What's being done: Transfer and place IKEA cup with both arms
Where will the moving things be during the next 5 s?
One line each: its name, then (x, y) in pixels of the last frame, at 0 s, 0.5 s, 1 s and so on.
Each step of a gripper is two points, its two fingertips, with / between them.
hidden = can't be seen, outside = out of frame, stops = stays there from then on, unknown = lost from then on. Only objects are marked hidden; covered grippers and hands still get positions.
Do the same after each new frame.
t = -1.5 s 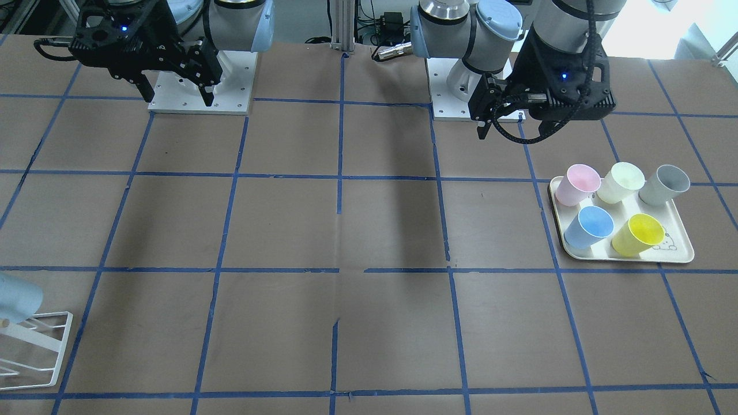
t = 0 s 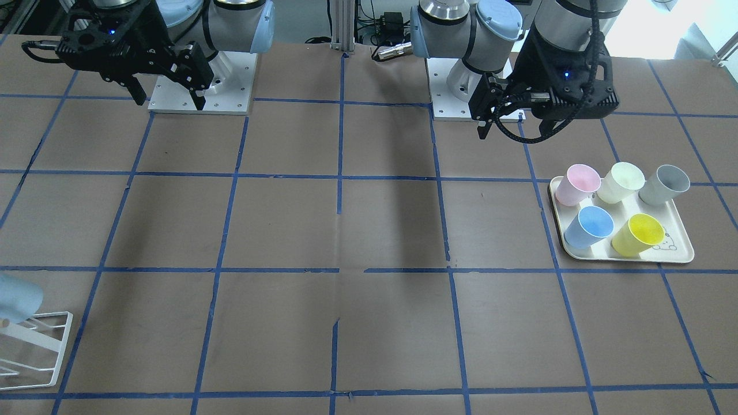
robot's right gripper: (189, 112)/(135, 107) (128, 122)/(73, 120) (73, 147)/(14, 149) (40, 200)/outside (31, 235)/outside (19, 255)/outside (22, 269)/outside (26, 280)/outside (26, 285)/outside (24, 285)/outside (16, 287)/outside

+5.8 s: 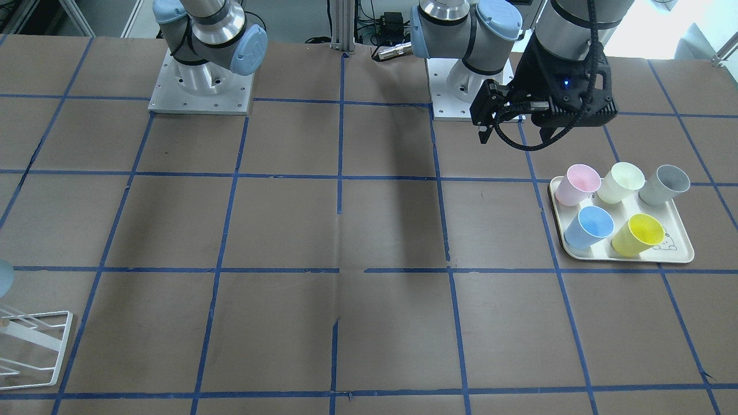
light blue cup: (1, 278) (1, 242) (78, 224) (165, 207) (247, 183) (325, 147) (352, 129) (362, 116) (370, 106) (375, 105) (380, 104)
robot's left gripper: (541, 139)/(485, 141) (541, 139)/(485, 141) (512, 136)/(459, 130) (482, 136)/(437, 121) (458, 143)/(419, 123) (444, 152)/(423, 132) (433, 158)/(441, 138) (415, 158)/(433, 142) (390, 139)/(397, 121) (384, 130)/(389, 110) (381, 126)/(387, 104)
robot's right gripper: outside outside (53, 203)/(9, 208) (168, 200)/(129, 199) (264, 179)/(227, 179) (336, 135)/(307, 144) (347, 113)/(334, 126) (351, 101)/(346, 117) (354, 106)/(349, 121) (363, 104)/(356, 119) (370, 102)/(362, 116)

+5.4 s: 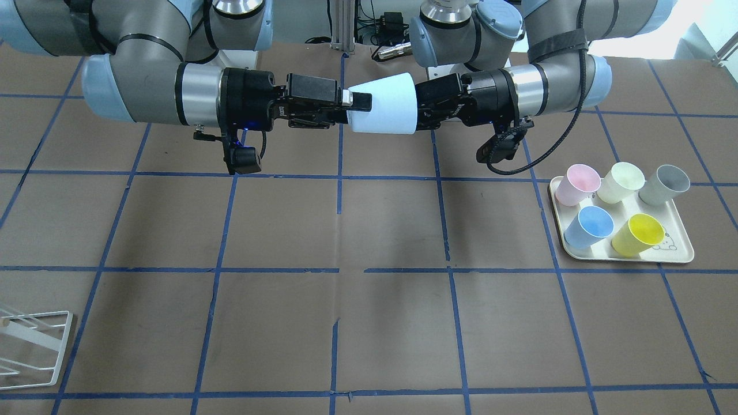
light blue cup: (384, 104) (384, 104) (385, 102) (397, 105) (442, 129) (511, 149) (623, 162) (693, 179) (694, 200) (694, 218) (690, 224)
robot's left gripper: (376, 122)/(380, 108) (375, 116)/(376, 114) (378, 114)/(378, 113) (384, 119)/(384, 118) (444, 145)/(443, 145) (532, 152)/(530, 152) (633, 167)/(631, 167) (712, 185)/(710, 185) (717, 209)/(715, 209) (709, 225)/(708, 225) (703, 232)/(702, 231)
robot's right gripper: (370, 103)/(363, 115) (370, 104)/(363, 115) (357, 106)/(350, 119) (292, 140)/(298, 147) (238, 178)/(229, 174) (213, 168)/(183, 157) (205, 156)/(161, 141) (207, 143)/(158, 133) (200, 138)/(149, 130) (199, 133)/(147, 124) (200, 131)/(148, 123)

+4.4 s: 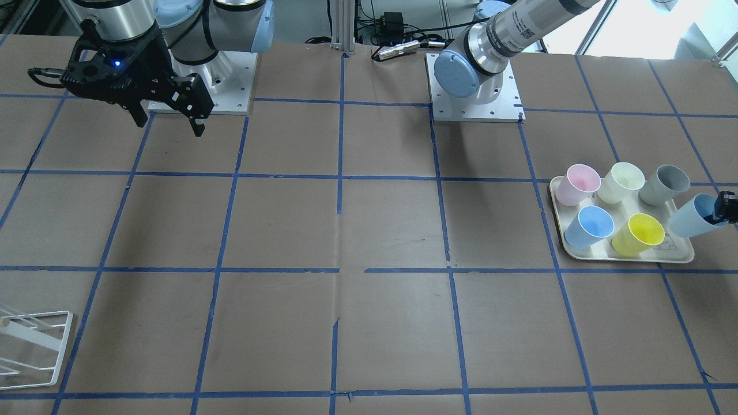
light blue cup: (694, 217) (691, 223) (687, 228) stops
robot's left gripper: (710, 223)/(708, 222) (704, 231)/(702, 230) (701, 235)/(699, 234) (700, 236)/(698, 235) (703, 238)/(695, 235) (730, 235)/(713, 229) outside/(718, 206) (669, 163)/(624, 155) (577, 132)/(526, 130) (537, 141)/(485, 140) (532, 155)/(479, 154)

